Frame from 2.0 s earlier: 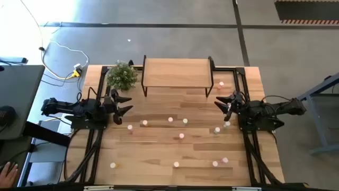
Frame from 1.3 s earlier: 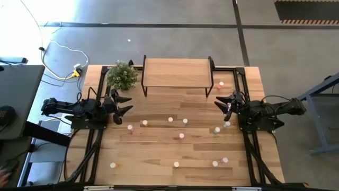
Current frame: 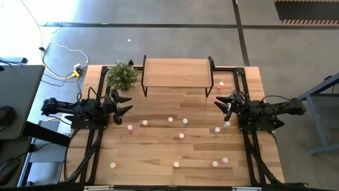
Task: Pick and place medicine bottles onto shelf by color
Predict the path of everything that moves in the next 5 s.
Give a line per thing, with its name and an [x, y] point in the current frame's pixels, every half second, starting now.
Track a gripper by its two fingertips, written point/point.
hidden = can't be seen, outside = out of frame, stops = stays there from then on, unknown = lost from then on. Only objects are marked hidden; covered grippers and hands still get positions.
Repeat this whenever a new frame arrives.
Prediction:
robot's left gripper: [132, 99]/[133, 106] [132, 99]/[133, 106] [132, 99]/[133, 106] [132, 99]/[133, 106] [132, 99]/[133, 105] [132, 99]/[133, 105] [132, 100]/[132, 106] [133, 99]/[133, 106] [134, 107]/[134, 114] [129, 118]/[128, 124] [128, 119]/[128, 125]

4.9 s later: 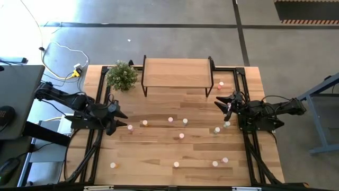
pink bottle with white cap: [130, 129] [130, 129] [130, 129] [130, 129] [130, 129] [130, 129] [134, 114] [140, 90] [146, 65] hidden hidden
robot's left gripper: [128, 119]/[128, 125] [130, 121]/[130, 128] [130, 123]/[130, 129] [130, 123]/[130, 130] [130, 124]/[131, 129] [132, 126]/[132, 129] [138, 125]/[138, 128] [149, 102]/[150, 107] [147, 61]/[149, 66] [152, 44]/[154, 47] [155, 48]/[156, 52]

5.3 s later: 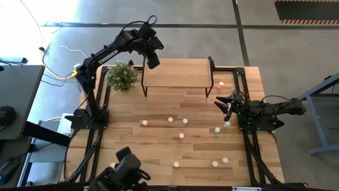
robot's left gripper: [155, 54]/[156, 57] [154, 57]/[156, 60] [154, 58]/[155, 61] [154, 59]/[155, 62] [154, 59]/[155, 62] [153, 60]/[155, 63] [153, 59]/[155, 63] [153, 58]/[154, 63] [155, 53]/[157, 58] [162, 55]/[163, 61] [169, 79]/[168, 85]

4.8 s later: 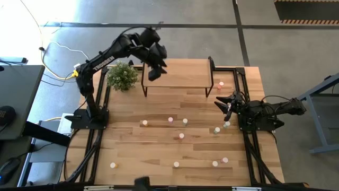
robot's left gripper: [166, 68]/[166, 74] [170, 92]/[170, 98] [168, 107]/[167, 114] [164, 117]/[163, 123] [163, 119]/[163, 125] [163, 123]/[163, 129] stops
robot's right gripper: [214, 102]/[216, 98] [214, 102]/[216, 98] [214, 102]/[216, 98] [215, 106]/[215, 102] [214, 116]/[214, 112] [214, 128]/[215, 125] [222, 126]/[225, 122] [222, 132]/[226, 129] [220, 133]/[225, 129] [217, 131]/[223, 127] [215, 132]/[220, 127]

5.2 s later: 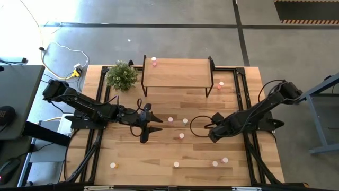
green bottle with white cap: hidden hidden hidden hidden [200, 102] [205, 68] hidden hidden hidden hidden hidden
robot's left gripper: [163, 122]/[163, 129] [163, 122]/[163, 129] [163, 122]/[163, 129] [163, 120]/[163, 126] [162, 110]/[162, 117] [161, 106]/[162, 112] stops
robot's right gripper: [215, 132]/[220, 128] [215, 131]/[219, 128] [216, 131]/[219, 129] [207, 127]/[210, 125] [198, 100]/[200, 97] [205, 64]/[208, 61] [208, 59]/[210, 56] [202, 65]/[204, 62] stops

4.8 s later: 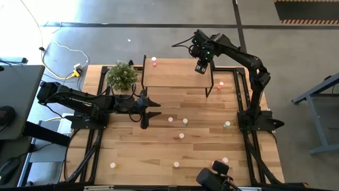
robot's left gripper: [161, 106]/[162, 113] [161, 106]/[162, 113] [161, 106]/[162, 113] [161, 106]/[162, 113] [161, 106]/[161, 113] [157, 108]/[157, 115] [147, 117]/[147, 123] [141, 120]/[141, 126] [142, 117]/[144, 123] [142, 120]/[145, 125] [141, 123]/[145, 128]
robot's right gripper: [200, 66]/[201, 63] [200, 66]/[201, 63] [199, 65]/[201, 60] [199, 64]/[201, 59] [198, 59]/[201, 54] [197, 66]/[200, 61] [196, 87]/[198, 82] [192, 107]/[194, 101] [193, 113]/[196, 107] [192, 109]/[195, 104] [192, 109]/[195, 103]

